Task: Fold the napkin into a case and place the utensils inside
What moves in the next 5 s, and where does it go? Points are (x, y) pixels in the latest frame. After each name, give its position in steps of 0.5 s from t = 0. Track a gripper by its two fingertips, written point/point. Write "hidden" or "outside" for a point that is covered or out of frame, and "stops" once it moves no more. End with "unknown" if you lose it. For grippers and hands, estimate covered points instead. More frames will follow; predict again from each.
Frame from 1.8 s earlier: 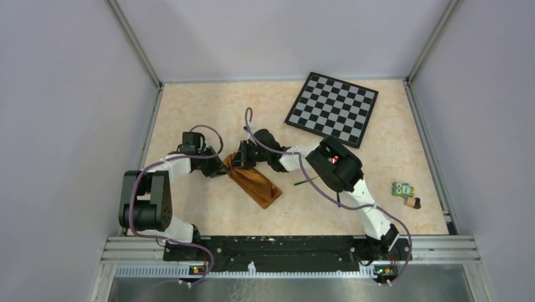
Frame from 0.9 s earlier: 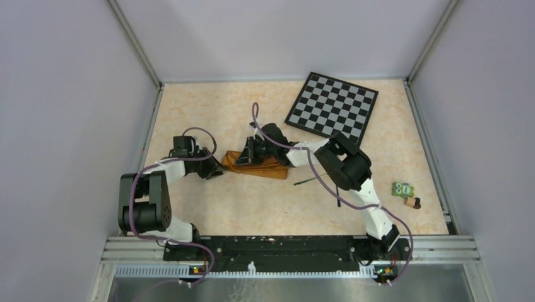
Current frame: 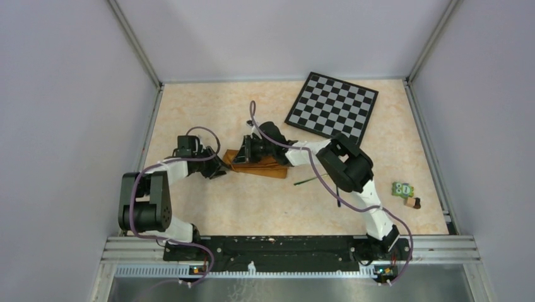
robot's left gripper: (226, 172)/(230, 168) (228, 171)/(231, 168) (226, 165)/(230, 161) (219, 173)/(228, 165) (233, 178)/(238, 171) (245, 177)/(248, 173) (247, 176)/(250, 173) (248, 175)/(251, 171) (250, 174)/(252, 171) stops
robot's right gripper: (232, 162)/(233, 162) (233, 165)/(233, 165) (234, 167)/(236, 167) (253, 164)/(265, 149) (266, 167)/(270, 160) (267, 171)/(270, 165) (262, 164)/(266, 157) (264, 169)/(268, 163) (261, 167)/(265, 160) (262, 164)/(262, 164) (258, 165)/(258, 165)

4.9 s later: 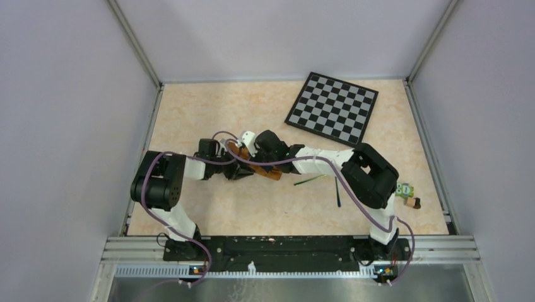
brown cloth napkin: (254, 162) (253, 162) (252, 163) (252, 164) (250, 165) (249, 168) (248, 170) (244, 171) (246, 173) (244, 173) (236, 172)
robot's left gripper: (253, 172)/(254, 171) (251, 174)/(253, 172) (245, 175)/(249, 166) (250, 169)/(250, 169) (249, 169)/(249, 169) (244, 175)/(244, 175) (241, 177)/(241, 177) (239, 173)/(239, 173) (239, 171)/(239, 171) (239, 171)/(239, 171) (215, 158)/(228, 140)
robot's right gripper: (258, 163)/(258, 163) (258, 170)/(258, 170) (257, 170)/(257, 169) (256, 170)/(256, 170) (249, 183)/(255, 172) (249, 178)/(255, 168) (247, 184)/(255, 171) (242, 180)/(250, 166) (241, 181)/(248, 167) (243, 173)/(244, 171) (240, 176)/(240, 176)

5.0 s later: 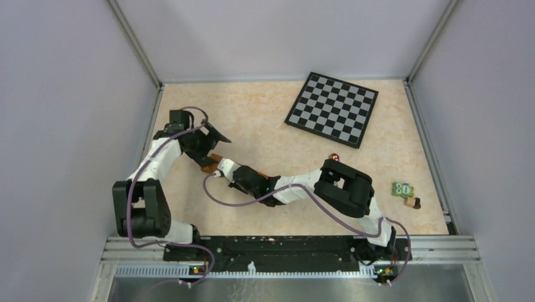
brown cloth napkin: (236, 173) (244, 164) (251, 154) (254, 157) (256, 160) stops
robot's left gripper: (217, 160)/(229, 142) (189, 140)/(207, 125) (204, 144)/(221, 133) (233, 146)/(243, 136) (228, 161)/(239, 151) (226, 163)/(234, 156) (226, 165)/(236, 156) (226, 163)/(234, 157) (227, 144)/(233, 141) (227, 150)/(231, 149) (229, 150)/(229, 150)
robot's right gripper: (240, 176)/(241, 176) (242, 167)/(242, 166) (255, 159)/(256, 160) (266, 149)/(274, 149) (251, 160)/(258, 156) (246, 177)/(252, 174) (260, 137)/(272, 139) (258, 139)/(261, 139) (254, 139)/(254, 139) (245, 148)/(245, 148) (238, 148)/(238, 148)

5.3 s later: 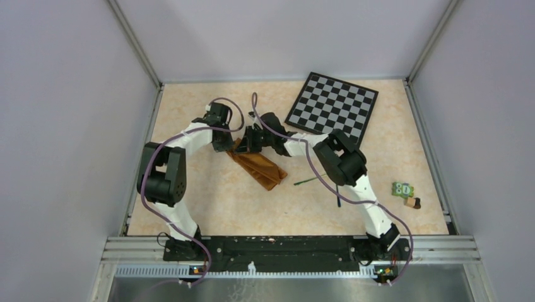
robot's left gripper: (229, 150)/(229, 150) (230, 149)/(230, 149) (231, 149)/(231, 149) (231, 152)/(232, 151) (226, 150)/(233, 147) (233, 156)/(234, 156) (233, 159)/(236, 158) (226, 167)/(229, 165) (237, 163)/(239, 162) (222, 159)/(224, 157) (233, 157)/(235, 155)
robot's right gripper: (234, 152)/(234, 152) (231, 153)/(236, 154) (233, 150)/(234, 150) (230, 154)/(231, 155) (241, 153)/(241, 153) (235, 157)/(235, 157) (238, 160)/(238, 160) (252, 155)/(252, 155) (240, 161)/(240, 161) (242, 161)/(243, 161) (238, 155)/(238, 155)

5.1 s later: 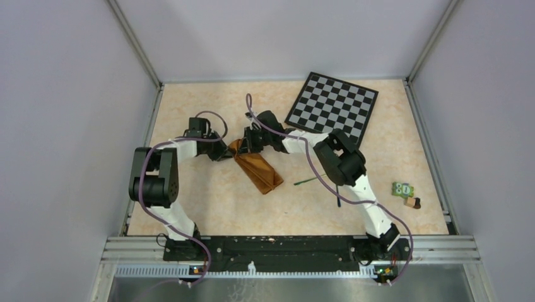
robot's left gripper: (233, 156)/(235, 155) (225, 163)/(228, 160) (224, 168)/(230, 162) (249, 184)/(251, 181) (251, 182)/(254, 178) (255, 181)/(256, 179) (256, 180)/(256, 180) (254, 182)/(255, 180) (241, 177)/(247, 166) (246, 170)/(247, 170) (246, 173)/(246, 173)
robot's right gripper: (237, 154)/(237, 154) (236, 158)/(243, 156) (247, 169)/(255, 162) (260, 179)/(264, 173) (261, 177)/(264, 172) (261, 174)/(261, 174) (255, 178)/(255, 178) (256, 178)/(256, 178) (255, 178)/(255, 177) (255, 178)/(255, 178) (246, 184)/(255, 174)

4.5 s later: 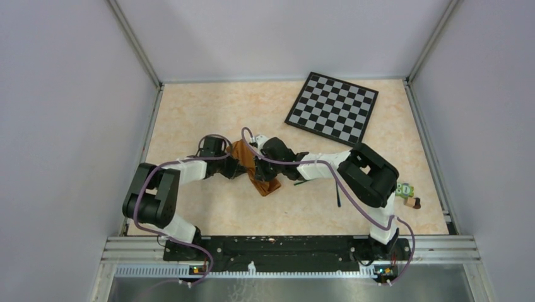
brown cloth napkin: (255, 168) (252, 171) (250, 174) (248, 174) (244, 179) (238, 164) (255, 156) (275, 154) (278, 155) (277, 155) (273, 151)
robot's left gripper: (247, 170)/(247, 170) (246, 173)/(246, 173) (246, 178)/(246, 178) (244, 179)/(244, 179) (227, 176)/(236, 157) (190, 157)/(204, 139) (209, 149)/(223, 136) (246, 141)/(254, 134) (266, 132)/(271, 127) (268, 132)/(272, 128) (260, 130)/(270, 123)
robot's right gripper: (255, 178)/(255, 178) (245, 184)/(254, 173) (245, 191)/(252, 178) (248, 182)/(253, 176) (243, 180)/(243, 180) (238, 161)/(238, 161) (260, 153)/(262, 155) (277, 150)/(285, 150) (293, 152)/(304, 150) (286, 174)/(290, 173) (285, 166)/(292, 165)

